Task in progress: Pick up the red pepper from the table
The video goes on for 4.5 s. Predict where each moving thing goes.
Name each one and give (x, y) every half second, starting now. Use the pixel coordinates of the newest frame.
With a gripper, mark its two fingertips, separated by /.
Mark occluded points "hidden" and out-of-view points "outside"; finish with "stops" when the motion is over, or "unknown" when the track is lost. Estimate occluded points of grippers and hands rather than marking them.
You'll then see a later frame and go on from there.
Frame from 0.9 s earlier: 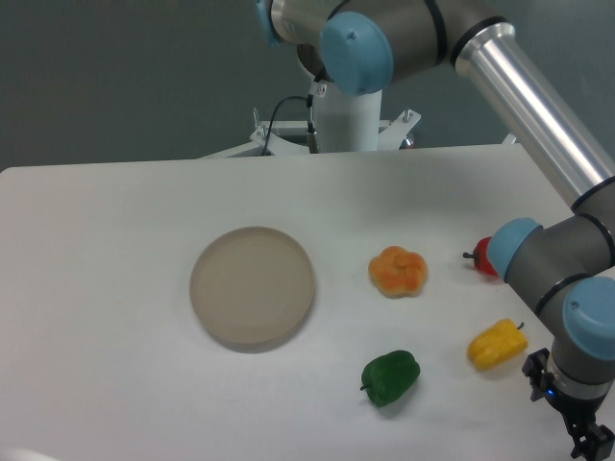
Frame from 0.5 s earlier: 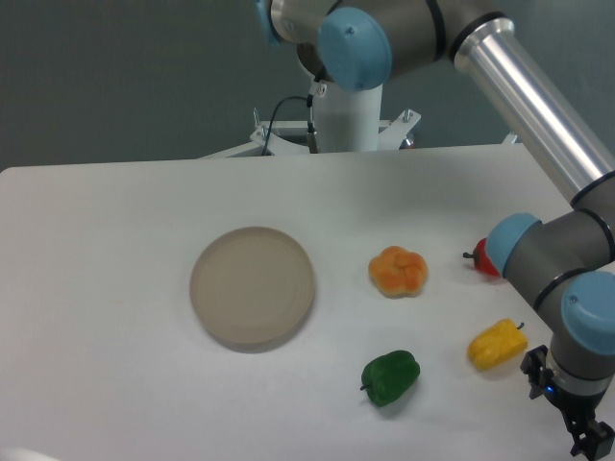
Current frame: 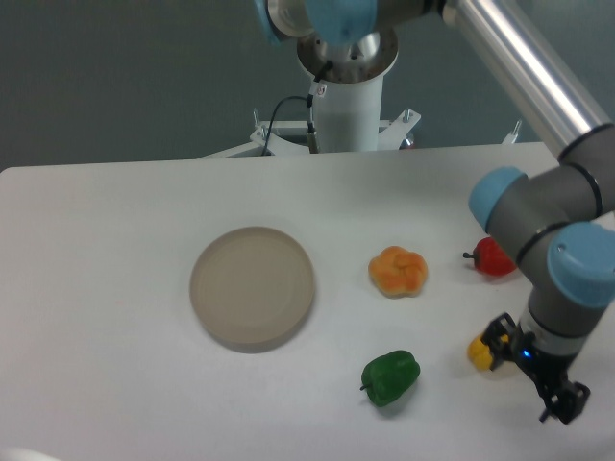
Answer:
gripper: (546, 414)/(498, 367) (500, 370)/(458, 324) (561, 325)/(530, 276) (563, 285)/(538, 239) (548, 278)/(525, 233) (529, 273)/(508, 229) (521, 281)/(502, 238) (513, 276)/(495, 233) (502, 266)/(495, 250) (511, 291)/(504, 275)

